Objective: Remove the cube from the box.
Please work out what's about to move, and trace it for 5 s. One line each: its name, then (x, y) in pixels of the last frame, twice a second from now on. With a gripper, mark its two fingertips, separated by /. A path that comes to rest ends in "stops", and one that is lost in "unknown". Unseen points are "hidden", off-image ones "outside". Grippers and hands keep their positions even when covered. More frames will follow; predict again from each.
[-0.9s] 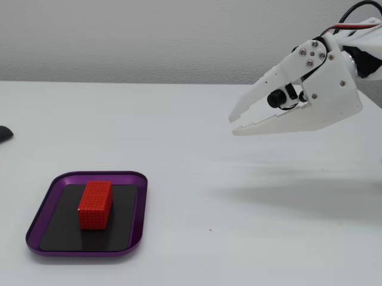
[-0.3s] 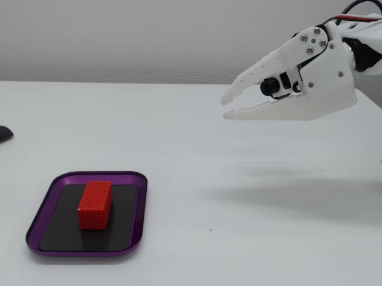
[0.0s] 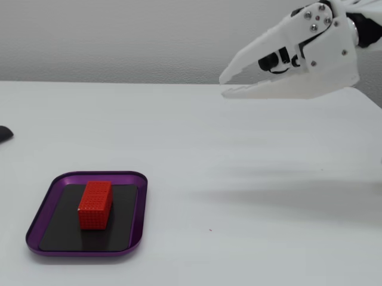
red block: (95, 205) (95, 205) (95, 205) (98, 205) (101, 206) (122, 167) (142, 129) (163, 90) (242, 198) (250, 210) (173, 239)
purple tray with black liner: (89, 214) (89, 214) (89, 214) (86, 214) (84, 214) (82, 214) (80, 213) stops
white robot gripper: (221, 82)/(223, 95) (169, 107)/(177, 117) (62, 141)/(128, 168) (72, 173)/(128, 192) (82, 205)/(128, 216) (101, 164)/(144, 180) (121, 124)/(161, 144) (140, 83)/(177, 108) (223, 196)/(258, 206) (231, 209)/(266, 219) (207, 182)/(247, 205)

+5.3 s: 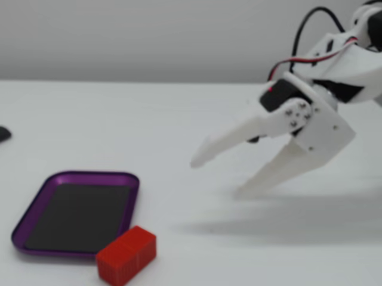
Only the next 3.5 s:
white robot gripper: (193, 165)/(235, 196) (200, 0)/(218, 61) (208, 80)/(232, 134) (222, 109)/(235, 139) (233, 132)/(237, 144) stops

